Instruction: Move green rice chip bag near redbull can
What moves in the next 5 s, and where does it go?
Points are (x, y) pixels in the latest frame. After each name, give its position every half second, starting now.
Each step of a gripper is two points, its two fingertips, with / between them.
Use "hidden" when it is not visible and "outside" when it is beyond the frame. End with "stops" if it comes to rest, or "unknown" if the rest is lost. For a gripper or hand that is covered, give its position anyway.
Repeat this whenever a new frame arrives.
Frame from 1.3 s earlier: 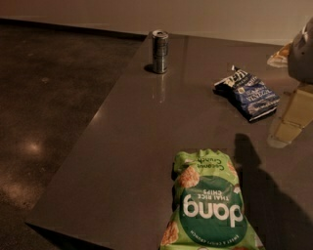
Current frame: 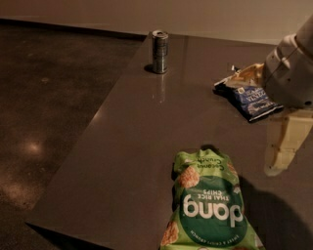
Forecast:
green rice chip bag: (209, 208) (209, 208) (209, 208) (209, 208) (209, 208) (209, 208) (209, 210) (207, 201) (194, 173) (180, 142) (175, 120)
robot gripper: (227, 83)/(270, 174) (212, 102)/(266, 192) (201, 120)/(259, 208) (193, 133)/(252, 219) (188, 138)/(246, 221) (191, 151)/(235, 213) (198, 155)/(227, 195) (204, 152)/(220, 177) (200, 132)/(210, 148) (194, 109)/(200, 121) (190, 96)/(195, 105)

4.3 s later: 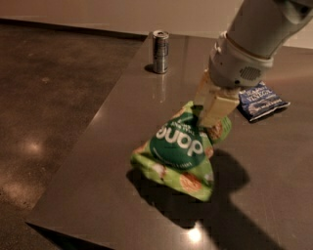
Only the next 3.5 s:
green rice chip bag: (182, 149) (177, 127) (172, 105) (171, 96) (170, 88) (170, 84) (171, 79) (172, 76)
robot gripper: (195, 113)/(202, 126) (191, 101)/(196, 110) (187, 88)/(191, 94) (185, 81)/(188, 87) (182, 75)/(185, 80) (181, 70)/(184, 76) (180, 66)/(183, 72) (179, 63)/(182, 69)

